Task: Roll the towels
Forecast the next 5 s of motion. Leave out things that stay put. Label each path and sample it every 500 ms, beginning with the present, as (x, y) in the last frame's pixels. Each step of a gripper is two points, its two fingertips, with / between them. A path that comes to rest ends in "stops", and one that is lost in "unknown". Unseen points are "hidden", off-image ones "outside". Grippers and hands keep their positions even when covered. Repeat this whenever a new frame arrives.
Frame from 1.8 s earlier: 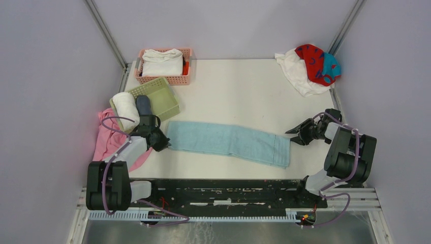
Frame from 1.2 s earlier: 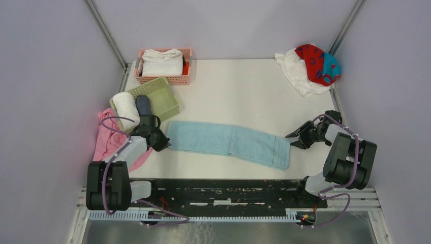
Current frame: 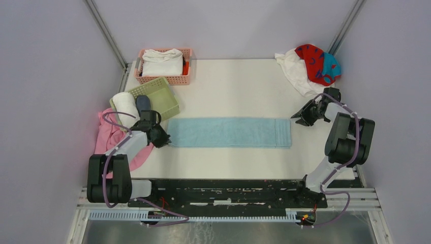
light blue towel: (230, 132) (230, 132) (229, 132) (228, 132) (227, 132) (225, 134) (227, 136) (229, 137) (231, 136) (240, 133) (240, 133)
robot's left gripper: (169, 142)/(169, 142) (169, 141)/(169, 141) (169, 141)/(169, 140) (169, 141)/(169, 141) (168, 141)/(168, 141) (165, 142)/(165, 142) (165, 144)/(166, 144) (159, 146)/(169, 137) (173, 138)/(182, 133) (180, 140)/(189, 134) (172, 128)/(185, 122)
robot's right gripper: (292, 117)/(296, 121) (288, 142)/(294, 146) (287, 145)/(292, 148) (287, 141)/(291, 144) (289, 141)/(289, 141) (280, 151)/(280, 151) (292, 150)/(292, 150) (291, 138)/(297, 142) (282, 135)/(287, 140) (296, 126)/(302, 131) (297, 126)/(306, 130)

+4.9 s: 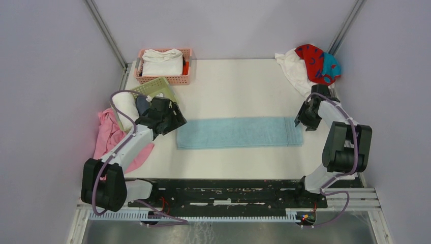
light blue towel: (240, 133) (240, 133) (257, 133) (259, 131) (250, 131) (245, 133) stops
robot's left gripper: (173, 128)/(185, 121) (168, 132)/(182, 126) (175, 139)/(187, 133) (191, 138)/(202, 132) (204, 139)/(211, 135) (211, 139)/(213, 138) stops
robot's right gripper: (297, 125)/(306, 129) (295, 132)/(301, 134) (317, 131)/(317, 131) (300, 111)/(300, 111) (258, 119)/(258, 119) (238, 123)/(238, 123) (230, 126)/(230, 126) (226, 130)/(226, 130) (225, 130)/(225, 130) (230, 123)/(230, 123) (217, 134)/(223, 135)

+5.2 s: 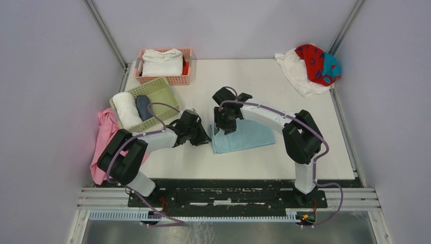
light blue towel: (242, 134) (242, 133) (241, 132) (239, 132) (236, 131) (227, 131) (227, 127) (229, 122) stops
robot's left gripper: (208, 141)/(210, 140) (211, 130)/(219, 127) (215, 138)/(218, 136) (211, 128)/(218, 124) (209, 124)/(216, 121) (210, 106)/(222, 103) (196, 128)/(211, 124) (215, 116)/(228, 112) (206, 108)/(221, 104) (190, 125)/(205, 120) (188, 142)/(202, 134)
robot's right gripper: (216, 132)/(225, 133) (254, 126)/(262, 130) (264, 132)/(269, 137) (258, 107)/(261, 112) (257, 116)/(260, 120) (249, 137)/(256, 140) (251, 134)/(262, 135) (240, 144)/(251, 143) (233, 142)/(244, 137) (232, 150)/(239, 140) (233, 148)/(236, 143)

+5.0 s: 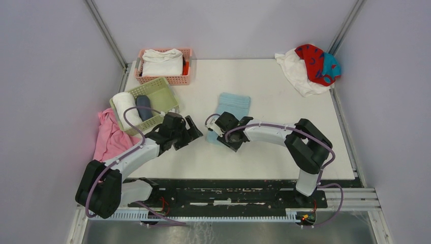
light blue towel: (228, 120) (227, 121) (225, 122) (221, 122) (221, 121) (221, 123) (221, 125) (221, 125) (222, 125) (224, 124) (225, 122)
robot's left gripper: (188, 142)/(202, 134) (195, 147)/(205, 136) (202, 141)/(206, 135) (199, 136)/(199, 136) (198, 136)/(198, 136) (193, 137)/(197, 132) (184, 139)/(191, 129) (192, 144)/(198, 135) (199, 136)/(203, 130) stops
robot's right gripper: (233, 148)/(236, 143) (222, 148)/(222, 148) (218, 149)/(218, 149) (214, 150)/(217, 148) (210, 148)/(214, 143) (211, 148)/(211, 148) (213, 145)/(213, 145) (213, 145)/(213, 145) (214, 146)/(214, 146) (216, 144)/(222, 141) (212, 147)/(216, 141)

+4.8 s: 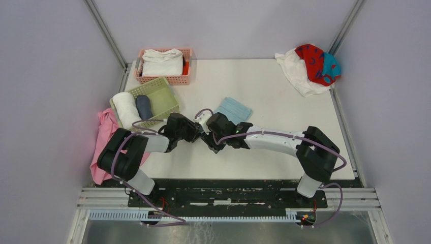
robot's left gripper: (202, 134)/(205, 129) (202, 133)/(204, 129) (199, 134)/(203, 127) (185, 140)/(193, 129) (191, 143)/(198, 133) (199, 132)/(205, 122) (200, 130)/(201, 129) (187, 141)/(196, 133) (192, 140)/(199, 132) (203, 132)/(205, 130) (204, 132)/(205, 130)
robot's right gripper: (210, 147)/(215, 141) (215, 146)/(219, 140) (215, 142)/(215, 142) (212, 147)/(212, 147) (216, 141)/(216, 141) (217, 140)/(217, 140) (218, 141)/(218, 141) (218, 142)/(218, 142) (218, 142)/(218, 142) (218, 142)/(218, 142) (215, 145)/(221, 142)

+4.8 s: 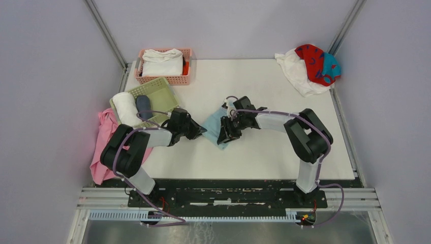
light blue towel: (222, 125) (222, 125) (222, 125) (219, 129) (219, 130) (220, 130) (223, 129) (225, 128) (225, 127) (220, 131) (218, 135)
robot's left gripper: (204, 131)/(205, 130) (204, 132)/(205, 131) (203, 133)/(204, 132) (191, 144)/(198, 134) (189, 147)/(196, 137) (199, 139)/(204, 132) (205, 136)/(208, 132) (206, 136)/(209, 132) (206, 136)/(210, 131) (196, 142)/(203, 132) (189, 146)/(196, 135)
robot's right gripper: (218, 143)/(222, 142) (211, 147)/(217, 138) (215, 145)/(217, 140) (212, 150)/(212, 150) (214, 147)/(214, 147) (214, 147)/(214, 147) (220, 144)/(225, 143) (214, 145)/(219, 138) (215, 146)/(219, 139) (213, 145)/(214, 144) (211, 147)/(211, 147)

